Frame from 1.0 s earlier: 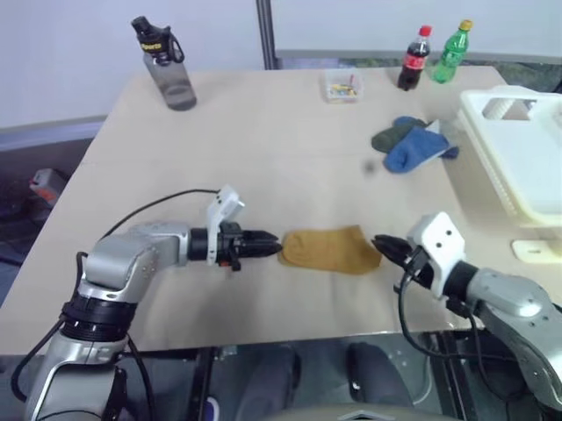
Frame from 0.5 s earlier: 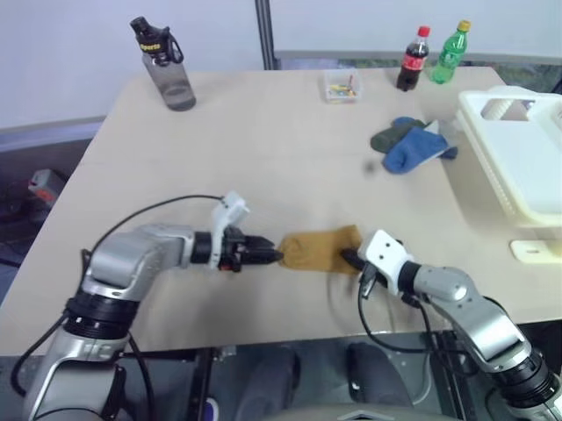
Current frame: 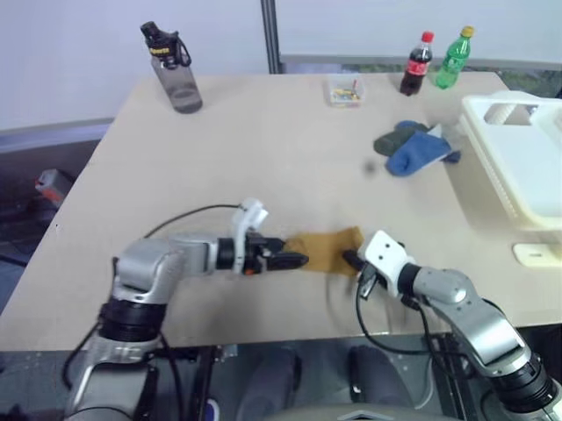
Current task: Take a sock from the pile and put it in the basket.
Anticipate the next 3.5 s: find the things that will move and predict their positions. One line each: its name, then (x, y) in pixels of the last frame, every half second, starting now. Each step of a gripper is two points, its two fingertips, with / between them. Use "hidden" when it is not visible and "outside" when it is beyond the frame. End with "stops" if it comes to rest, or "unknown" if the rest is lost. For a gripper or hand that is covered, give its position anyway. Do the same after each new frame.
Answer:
mustard yellow sock: (334, 252) (351, 256) (369, 257) (372, 259) (372, 261) (414, 208) (540, 132) (536, 154)
left gripper: (287, 244)/(309, 260) (341, 253)/(350, 263) (368, 249)/(384, 267) (331, 228)/(344, 262) (319, 220)/(331, 260) (341, 192)/(357, 231) (372, 153)/(398, 186) (371, 156)/(399, 183)
right gripper: (342, 255)/(346, 251) (354, 263)/(359, 256) (393, 293)/(410, 276) (372, 265)/(400, 248) (369, 264)/(380, 257) (415, 214)/(419, 210) (542, 138)/(546, 131) (542, 152)/(547, 144)

